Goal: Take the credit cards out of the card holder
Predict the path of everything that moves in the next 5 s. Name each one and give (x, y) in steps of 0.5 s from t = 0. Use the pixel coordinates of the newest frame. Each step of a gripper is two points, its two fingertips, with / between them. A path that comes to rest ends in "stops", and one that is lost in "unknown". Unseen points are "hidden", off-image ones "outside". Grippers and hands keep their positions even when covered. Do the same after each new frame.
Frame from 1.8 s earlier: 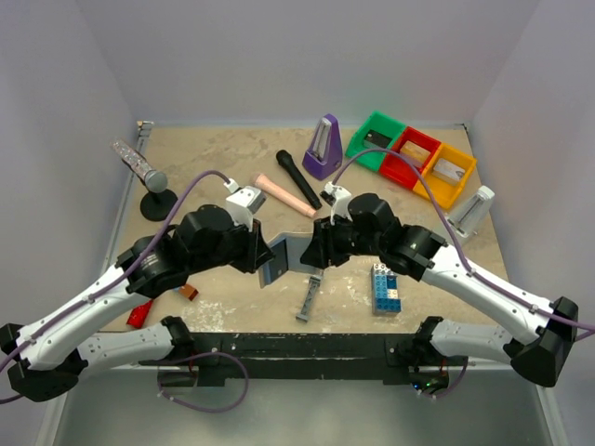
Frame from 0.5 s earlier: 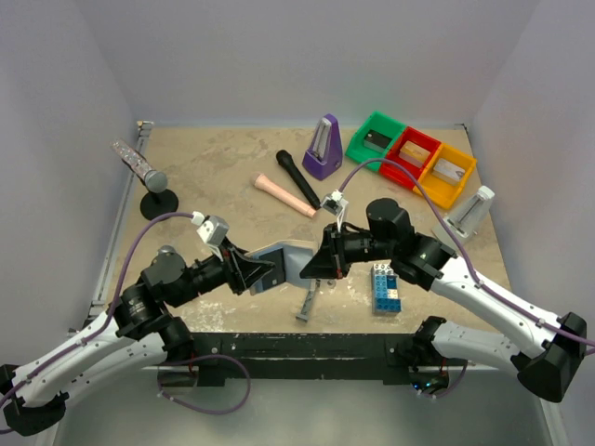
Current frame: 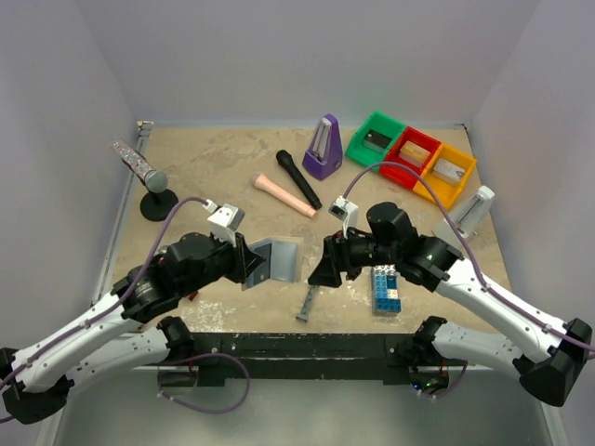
beige card holder with clear sleeves: (272, 261) (271, 265) (277, 266) (282, 268) stops
black credit card: (261, 262) (261, 265) (267, 266) (272, 267) (270, 269) stops
robot's left gripper: (262, 257)/(264, 258) (261, 259)/(263, 259) (270, 256)/(272, 256) (273, 261)/(274, 260) (263, 263)/(273, 260) (248, 255)/(260, 252) (259, 269)/(267, 267) (259, 271)/(265, 269) (255, 271)/(261, 269) stops
robot's right gripper: (309, 280)/(321, 270) (304, 259)/(308, 256) (283, 264)/(283, 264) (284, 258)/(284, 258) (289, 263)/(289, 263) (291, 266)/(293, 266) (288, 263)/(292, 262) (273, 264)/(278, 263) (273, 270)/(279, 270) stops

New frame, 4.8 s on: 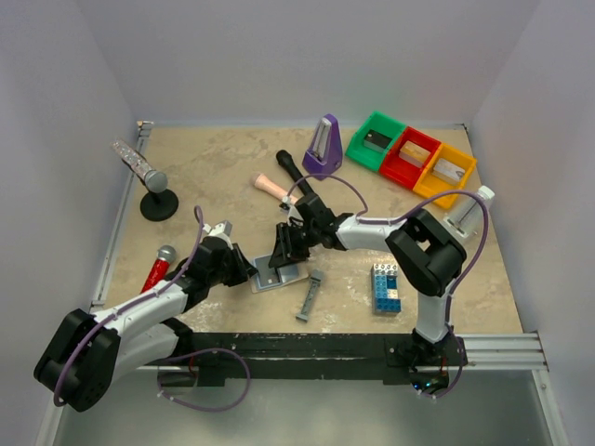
black credit card: (268, 272) (273, 271) (279, 271) (281, 270) (281, 269) (274, 269) (271, 269) stops
robot's right gripper: (269, 265)/(275, 266) (272, 258)/(278, 257) (266, 260)/(272, 260) (278, 267)/(288, 266) (284, 270)/(296, 269) (273, 270)/(285, 271) (269, 264)/(281, 266) stops

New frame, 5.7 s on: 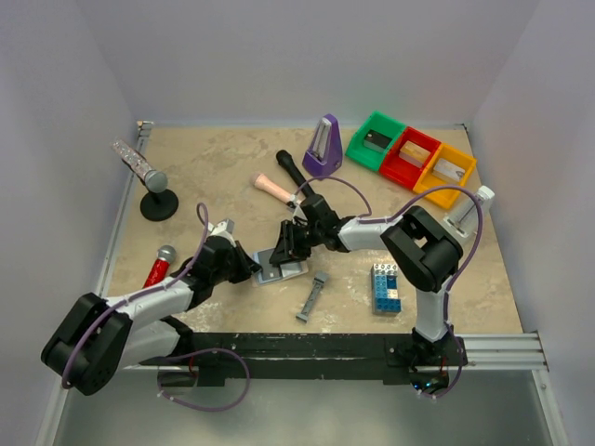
black credit card: (270, 265) (270, 263) (271, 262) (271, 263) (272, 262) (273, 261) (275, 261) (276, 260) (279, 258) (283, 253) (288, 250)
robot's left gripper: (261, 267)/(261, 267) (261, 266)/(261, 266) (264, 265)/(264, 265) (262, 266)/(263, 266) (262, 265)/(262, 265) (261, 265)/(262, 265) (261, 265)/(261, 265) (261, 265)/(261, 265) (259, 266)/(259, 266) (257, 268)/(257, 268) (248, 260)/(262, 255)
robot's right gripper: (269, 262)/(275, 263) (268, 260)/(273, 261) (268, 260)/(273, 261) (269, 262)/(273, 263) (271, 260)/(274, 261) (273, 261)/(275, 261) (275, 260)/(277, 260) (277, 259)/(277, 259) (281, 257)/(281, 257) (285, 253)/(285, 253) (292, 248)/(292, 248)

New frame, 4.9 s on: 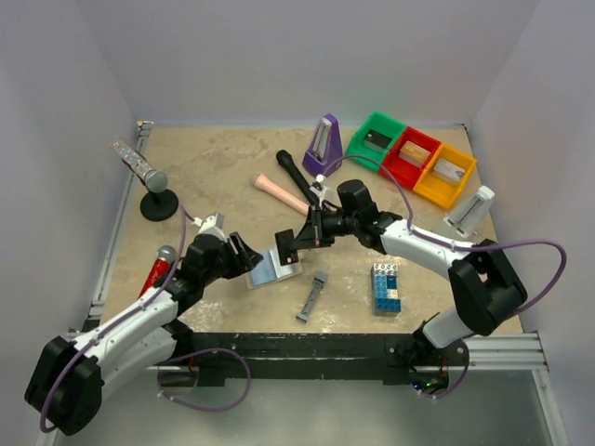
black credit card: (286, 247) (287, 258) (285, 265) (285, 271) (285, 275) (290, 283) (295, 290) (295, 293) (295, 296) (296, 290) (301, 275)
robot's left gripper: (248, 262)/(261, 256) (266, 260)/(274, 258) (274, 258)/(278, 259) (277, 261)/(278, 261) (279, 270)/(279, 270) (292, 277)/(292, 277) (294, 286)/(294, 286) (295, 290)/(295, 290) (294, 291)/(294, 291) (294, 293)/(294, 293) (270, 252)/(281, 262)
robot's right gripper: (291, 247)/(291, 247) (295, 267)/(295, 267) (290, 270)/(290, 270) (286, 264)/(286, 264) (292, 269)/(297, 264) (305, 274)/(308, 266) (306, 277)/(308, 270) (302, 282)/(302, 279) (301, 283)/(301, 280) (300, 284)/(300, 284) (311, 259)/(311, 259)

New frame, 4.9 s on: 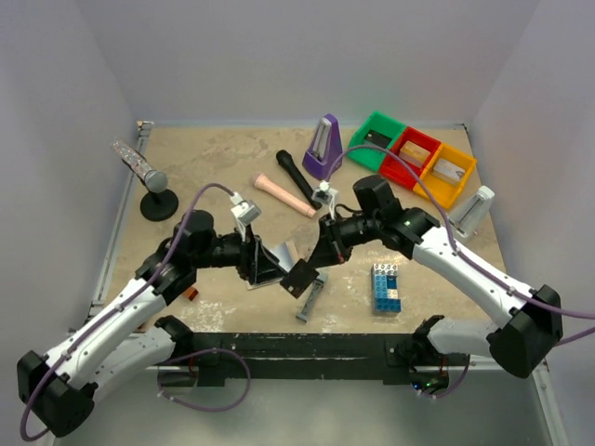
black credit card: (299, 278) (314, 252) (329, 226) (344, 200) (347, 198) (348, 198) (347, 201) (346, 205) (346, 205) hidden hidden
robot's left gripper: (278, 261)/(287, 272) (243, 247)/(256, 250) (244, 257)/(256, 257) (249, 262)/(262, 262) (251, 264)/(264, 263) (252, 264)/(264, 264) (252, 264)/(264, 264) (251, 264)/(264, 264) (243, 268)/(263, 262) (239, 280)/(258, 271) (240, 283)/(259, 274)
robot's right gripper: (307, 266)/(307, 266) (357, 212)/(357, 212) (361, 192)/(361, 192) (352, 191)/(352, 191) (354, 191)/(354, 191) (355, 192)/(356, 193) (356, 193)/(359, 195) (360, 192)/(366, 197) (331, 207)/(340, 208) (314, 248)/(331, 245) (304, 252)/(319, 249)

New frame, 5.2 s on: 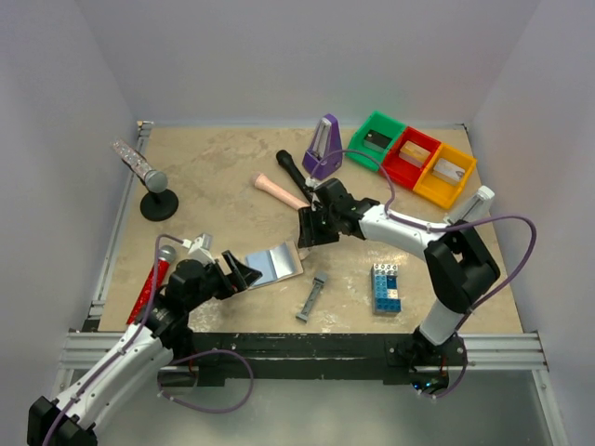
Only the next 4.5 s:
robot's left gripper: (242, 281)/(260, 273) (243, 281)/(260, 273) (243, 282)/(260, 274) (245, 276)/(263, 269) (247, 273)/(266, 266) (249, 273)/(268, 267) (254, 272)/(272, 266) (270, 273)/(287, 268) (274, 258)/(292, 257) (251, 274)/(274, 268)
robot's right gripper: (299, 245)/(313, 243) (304, 252)/(310, 251) (309, 259)/(309, 259) (311, 269)/(311, 269) (306, 261)/(306, 261) stops

